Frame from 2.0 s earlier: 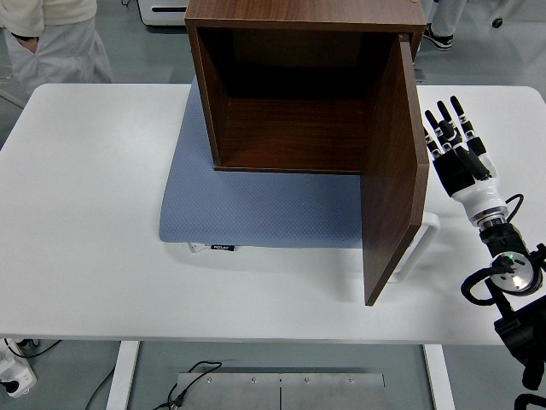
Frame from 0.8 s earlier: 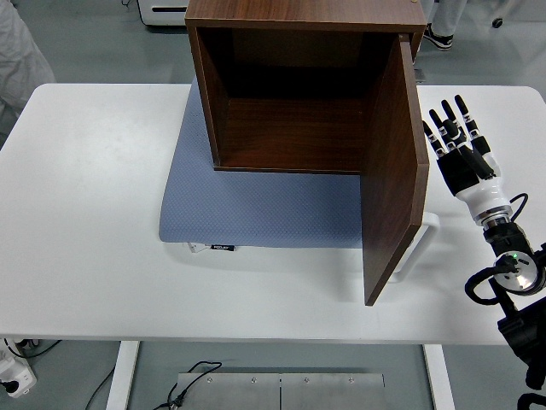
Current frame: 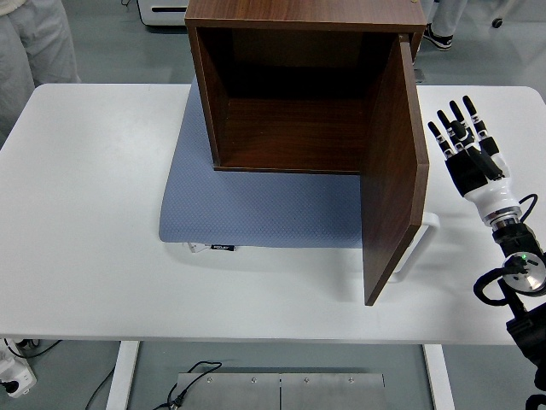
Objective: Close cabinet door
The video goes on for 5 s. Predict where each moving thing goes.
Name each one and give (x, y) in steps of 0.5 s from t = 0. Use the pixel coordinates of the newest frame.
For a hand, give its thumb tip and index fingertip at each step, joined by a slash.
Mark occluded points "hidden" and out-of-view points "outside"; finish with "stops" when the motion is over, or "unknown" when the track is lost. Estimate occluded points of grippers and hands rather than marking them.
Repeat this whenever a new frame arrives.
wooden cabinet door with white handle: (393, 169) (393, 169) (393, 169) (393, 169) (393, 169) (393, 169) (393, 169) (393, 169) (393, 169) (393, 169) (366, 167)
black and white robot hand: (454, 122)/(430, 123) (464, 120)/(439, 120) (487, 115)/(462, 114) (519, 116)/(494, 115) (544, 131)/(527, 127) (544, 194)/(535, 173) (538, 221)/(507, 194) (500, 236)/(470, 207) (459, 253)/(429, 221) (429, 257)/(398, 226) (402, 258)/(369, 223)

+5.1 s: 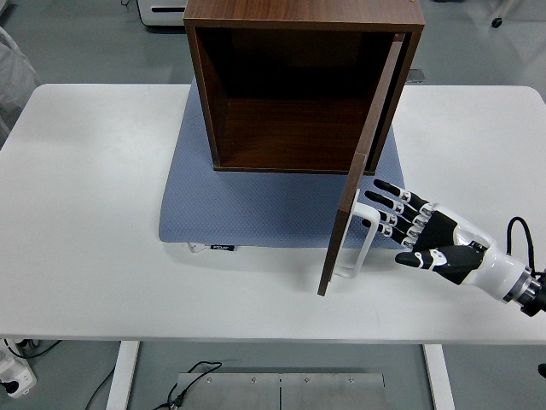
wooden cabinet door with white handle: (359, 167) (340, 160) (327, 149) (317, 138) (311, 128) (304, 118) (296, 116) (296, 111) (298, 102) (299, 99) (299, 98)
black and white robot hand: (396, 258)/(363, 222) (369, 253)/(337, 217) (353, 241)/(317, 205) (335, 223)/(301, 192) (315, 201)/(282, 176) (283, 187)/(253, 167) (259, 180)/(235, 165) (253, 169)/(234, 159) (265, 146)/(247, 141) (282, 130)/(263, 127) (294, 134)/(275, 130)

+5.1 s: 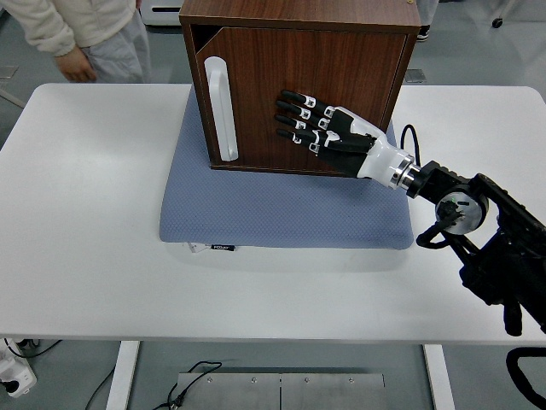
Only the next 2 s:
black and white robot hand: (295, 134)/(276, 131) (348, 148)/(324, 137) (409, 158)/(382, 143) (462, 146)/(431, 138) (488, 123)/(453, 124)

